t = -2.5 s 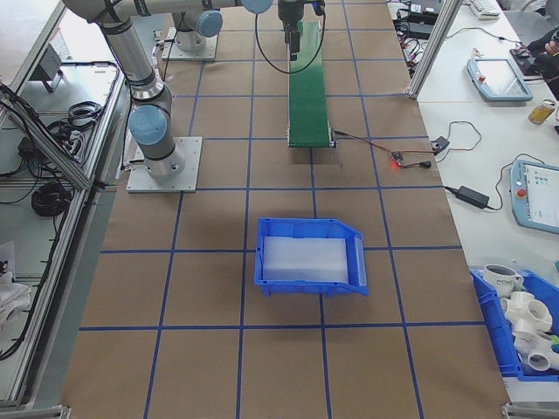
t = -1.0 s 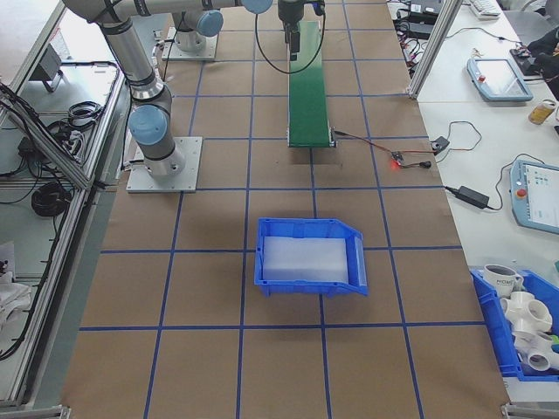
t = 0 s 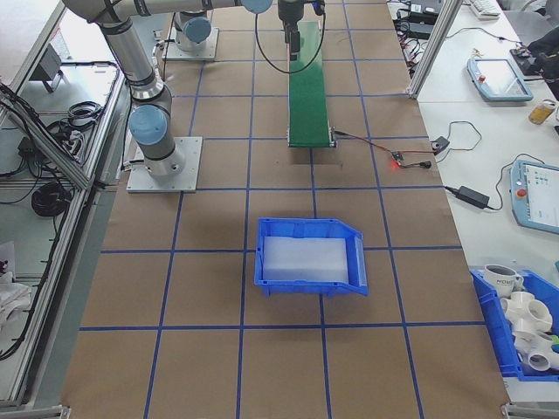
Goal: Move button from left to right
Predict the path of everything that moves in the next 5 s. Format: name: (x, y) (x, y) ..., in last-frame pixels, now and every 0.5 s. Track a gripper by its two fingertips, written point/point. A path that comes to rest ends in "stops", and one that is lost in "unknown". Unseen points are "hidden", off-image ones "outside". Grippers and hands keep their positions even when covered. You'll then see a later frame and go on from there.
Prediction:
green-capped push button: hidden hidden hidden hidden (302, 31) (303, 33) (305, 37) (306, 43) (306, 51) (306, 58) hidden
left gripper: (293, 61)/(293, 55) (293, 61)/(293, 55) (293, 61)/(293, 55) (293, 61)/(293, 55) (293, 61)/(293, 55) (293, 61)/(293, 55) (293, 61)/(293, 55) (293, 61)/(292, 55) (293, 62)/(292, 56) (292, 74)/(291, 68) (297, 89)/(297, 83)

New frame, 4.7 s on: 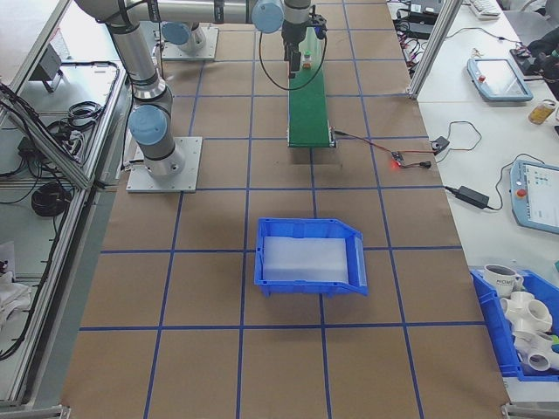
green-capped push button: (307, 61) hidden hidden hidden hidden (308, 103) (309, 111) (314, 116) (328, 119) (329, 163) (329, 206)
left gripper: (292, 79)/(291, 72) (301, 96)/(300, 90) (309, 113)/(309, 107) (313, 119)/(313, 113) (311, 114)/(311, 108) (310, 109)/(310, 103) (311, 114)/(311, 109) (316, 118)/(316, 113) (330, 121)/(330, 117) (332, 164)/(330, 160) (334, 207)/(330, 202)

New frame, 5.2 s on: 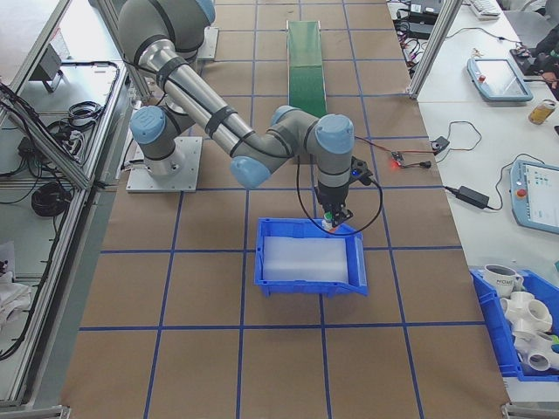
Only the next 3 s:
green-capped push button: (329, 223) (320, 242) (313, 256) stops
left gripper: (335, 223)/(330, 218) (326, 245)/(321, 238) (319, 253)/(313, 246) (312, 228)/(307, 220) (307, 187)/(304, 180) (306, 121)/(305, 114) (300, 89)/(300, 83)

